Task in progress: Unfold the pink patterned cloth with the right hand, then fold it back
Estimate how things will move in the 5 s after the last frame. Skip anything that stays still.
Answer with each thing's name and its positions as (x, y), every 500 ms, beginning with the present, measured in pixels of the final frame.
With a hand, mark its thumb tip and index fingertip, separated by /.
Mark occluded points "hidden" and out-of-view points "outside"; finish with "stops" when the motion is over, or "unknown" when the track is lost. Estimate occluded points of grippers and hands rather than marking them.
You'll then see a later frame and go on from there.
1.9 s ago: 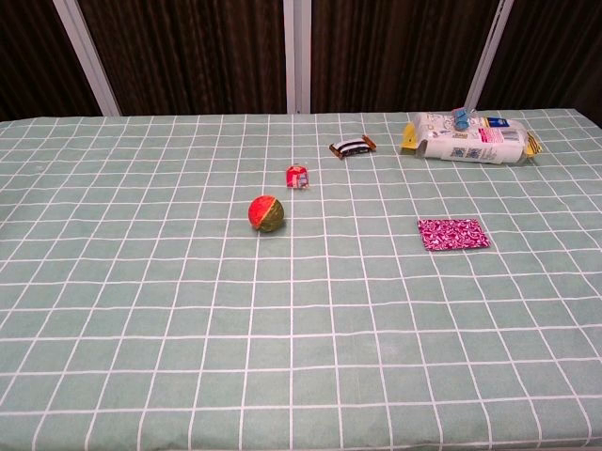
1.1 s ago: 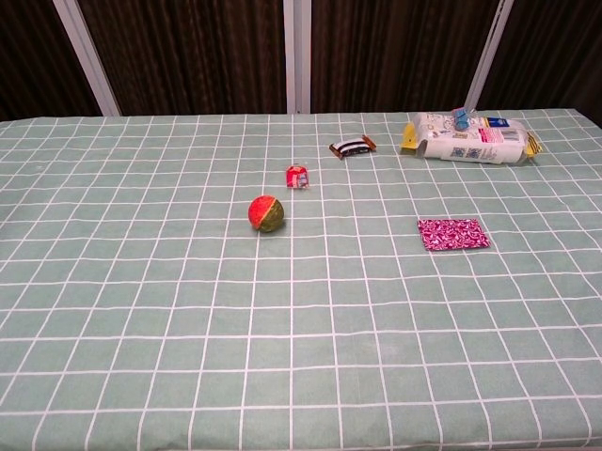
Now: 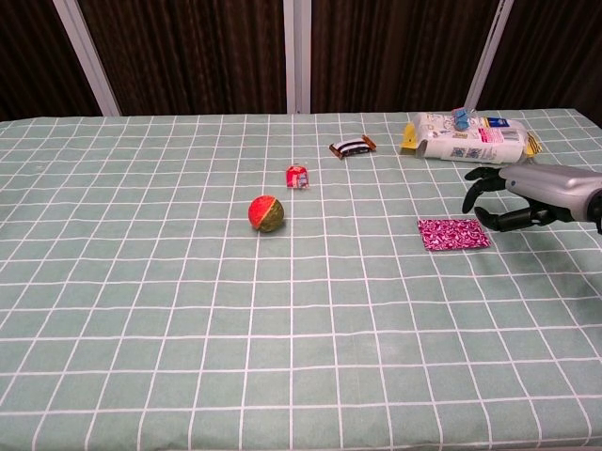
pink patterned card: (453, 234) (452, 237) (469, 265) (475, 274) stops
pink patterned card: (453, 234) (452, 237) (457, 245) (457, 245) (457, 245) (449, 245) (414, 246) (395, 247) stops
five-fingered robot hand: (477, 210)/(465, 210) (461, 226)/(450, 226) (479, 255)/(464, 253) (484, 246)/(470, 245) (493, 240)/(482, 241) (494, 247)/(483, 249) (453, 247)/(443, 247) (427, 247)/(416, 240) (460, 250)/(440, 214) (463, 252)/(442, 217) (464, 251)/(446, 218)

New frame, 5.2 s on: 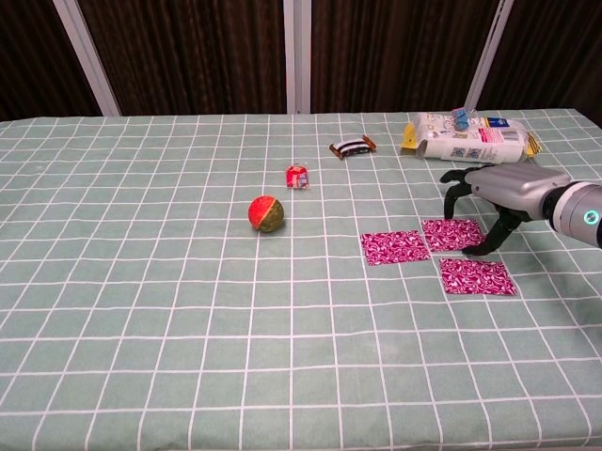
pink patterned card: (395, 247) (395, 247) (395, 247) (395, 247) (395, 247) (395, 247) (395, 247) (395, 247) (399, 244) (429, 250) (474, 262)
pink patterned card: (454, 235) (469, 231) (476, 255) (474, 264) (475, 272) stops
five-fingered robot hand: (464, 250)/(448, 218) (482, 249)/(470, 217) (489, 274)/(477, 242) (486, 282)/(471, 248) (487, 289)/(469, 253) (465, 280)/(447, 243) (418, 262)/(403, 225) (405, 264)/(392, 228) (415, 259)/(395, 225) (448, 264)/(424, 229) (492, 279)/(471, 242)

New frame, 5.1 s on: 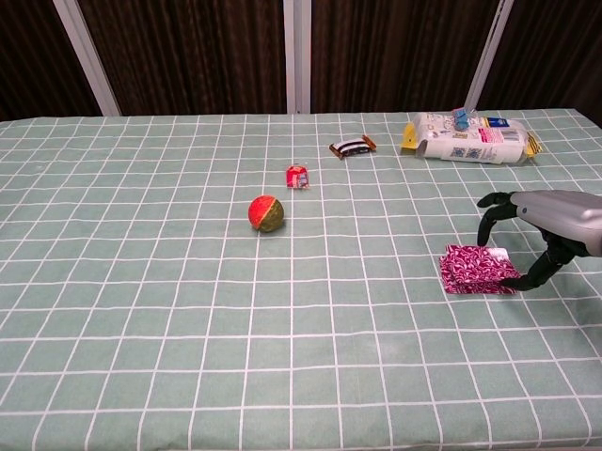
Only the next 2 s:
five-fingered robot hand: (501, 282)/(481, 244) (494, 287)/(478, 250) (491, 290)/(475, 252) (497, 293)/(477, 250) outside

